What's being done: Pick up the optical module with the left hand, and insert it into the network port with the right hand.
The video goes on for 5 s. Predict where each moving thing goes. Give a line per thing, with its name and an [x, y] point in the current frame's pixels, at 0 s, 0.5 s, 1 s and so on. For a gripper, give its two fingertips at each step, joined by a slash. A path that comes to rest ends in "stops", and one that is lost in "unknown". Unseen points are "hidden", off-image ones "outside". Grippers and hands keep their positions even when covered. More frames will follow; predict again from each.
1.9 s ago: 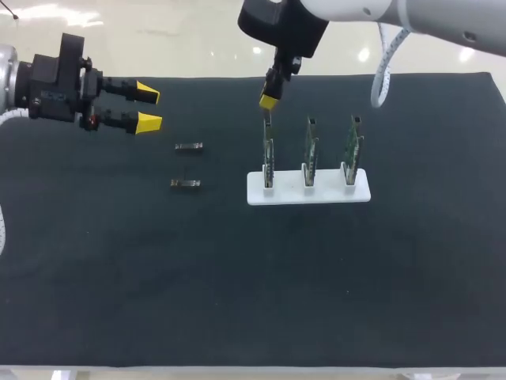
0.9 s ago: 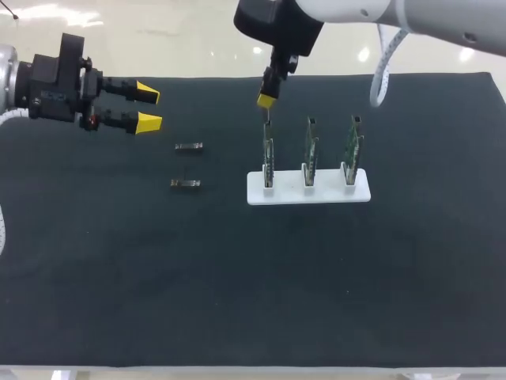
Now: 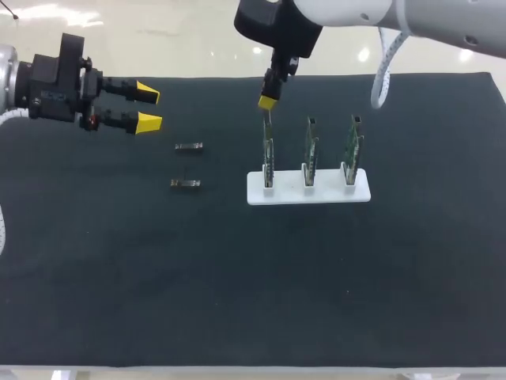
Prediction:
robot's right gripper: [266, 106]/[267, 101] [264, 107]/[265, 102] [266, 106]/[267, 101] [266, 107]/[266, 102] [266, 107]/[267, 103] [267, 107]/[267, 102] [266, 112]/[266, 107] [263, 114]/[264, 108] [264, 112]/[267, 95] [265, 104]/[267, 90] [265, 95]/[265, 94]

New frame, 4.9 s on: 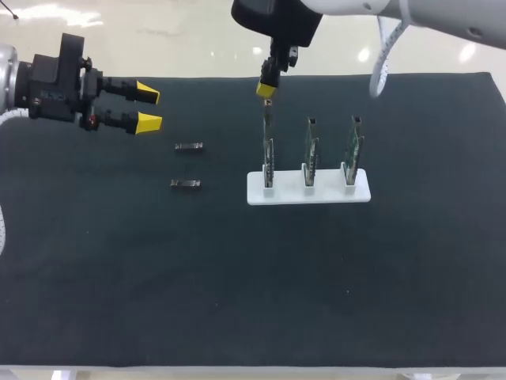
small metal optical module: [267, 112] [267, 114] [267, 118] [267, 121] [267, 123] stops
robot's right gripper: [264, 94]/[264, 94] [265, 98]/[265, 98] [264, 105]/[264, 105] [263, 112]/[263, 112] [263, 115]/[263, 114] [263, 114]/[263, 114] [272, 95]/[272, 94] [316, 72]/[316, 72] [382, 48]/[382, 47] [425, 42]/[425, 41] [427, 51]/[429, 37]

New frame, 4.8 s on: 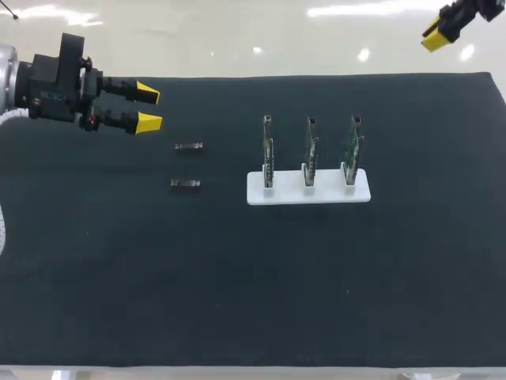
robot's left gripper: [157, 95]/[160, 126] [157, 95]/[160, 126] [160, 99]/[161, 133] [158, 106]/[152, 143] [155, 116]/[153, 154] [159, 149]/[160, 186] [166, 146]/[165, 181] [168, 147]/[162, 183] [168, 149]/[160, 184] [167, 162]/[159, 195] [176, 163]/[168, 196]
robot's right gripper: [428, 47]/[429, 41] [426, 58]/[430, 31] stops

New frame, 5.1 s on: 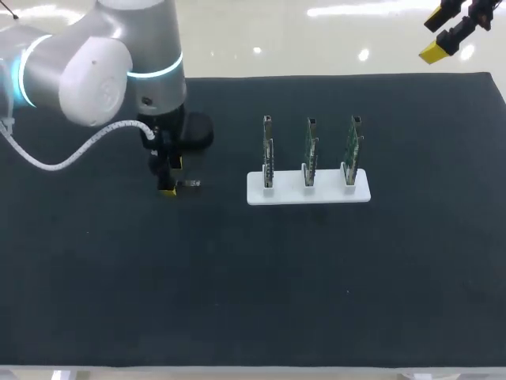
small metal optical module: [186, 184] [186, 184] [186, 184] [187, 180] [185, 167] [186, 139] [195, 100] [192, 79] [191, 71] [213, 50] [246, 34]
robot's left gripper: [177, 164]/[169, 197] [179, 169]/[171, 201] [180, 171]/[173, 199] [180, 176]/[177, 190] [180, 163]/[178, 177] [176, 145]/[176, 158] [193, 105]/[193, 120] [192, 87]/[192, 102] [190, 84]/[190, 100] [217, 59]/[216, 73] [251, 40]/[250, 53]

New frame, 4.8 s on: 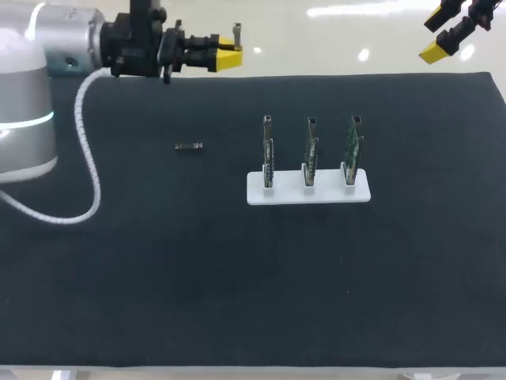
small metal optical module: [237, 37] [260, 28] [262, 28] stops
robot's left gripper: [242, 47]/[241, 61] [264, 39]/[263, 53] [267, 38]/[267, 51] stops
robot's right gripper: [426, 59]/[430, 30] [426, 59]/[430, 30] [426, 59]/[430, 30] [403, 54]/[406, 23] [331, 29]/outside [280, 21]/outside [270, 25]/[269, 0] [266, 30]/[267, 7] [264, 35]/[266, 15] [265, 31]/[266, 19] [262, 29]/[263, 18]

